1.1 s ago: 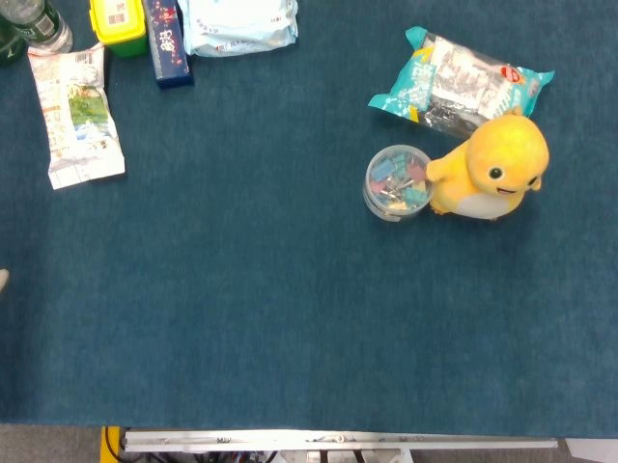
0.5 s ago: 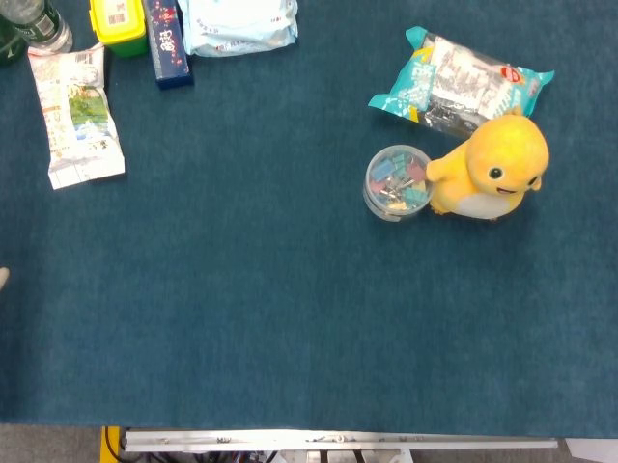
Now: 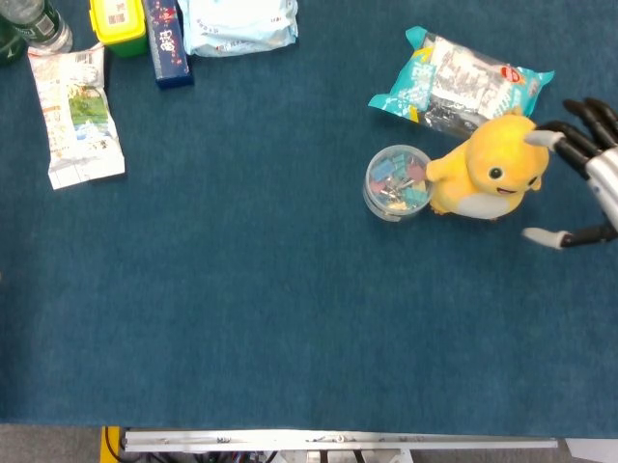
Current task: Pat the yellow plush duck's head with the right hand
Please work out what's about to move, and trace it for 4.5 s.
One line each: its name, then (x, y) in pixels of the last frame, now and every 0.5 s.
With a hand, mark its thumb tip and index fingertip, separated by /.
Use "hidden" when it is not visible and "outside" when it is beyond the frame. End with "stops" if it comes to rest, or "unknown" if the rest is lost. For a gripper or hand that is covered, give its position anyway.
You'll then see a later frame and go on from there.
yellow plush duck: (490, 168) (490, 168) (489, 168) (485, 171) (489, 167) (484, 176) (480, 176) (483, 174) (481, 169) (481, 169)
right robot hand: (524, 232)/(526, 139) (484, 205)/(463, 115) (457, 196)/(454, 102) (442, 192)/(437, 104) (447, 186)/(445, 98) (442, 206)/(433, 118) (440, 206)/(431, 118) (450, 204)/(447, 111) (488, 199)/(493, 93) (543, 207)/(555, 88)

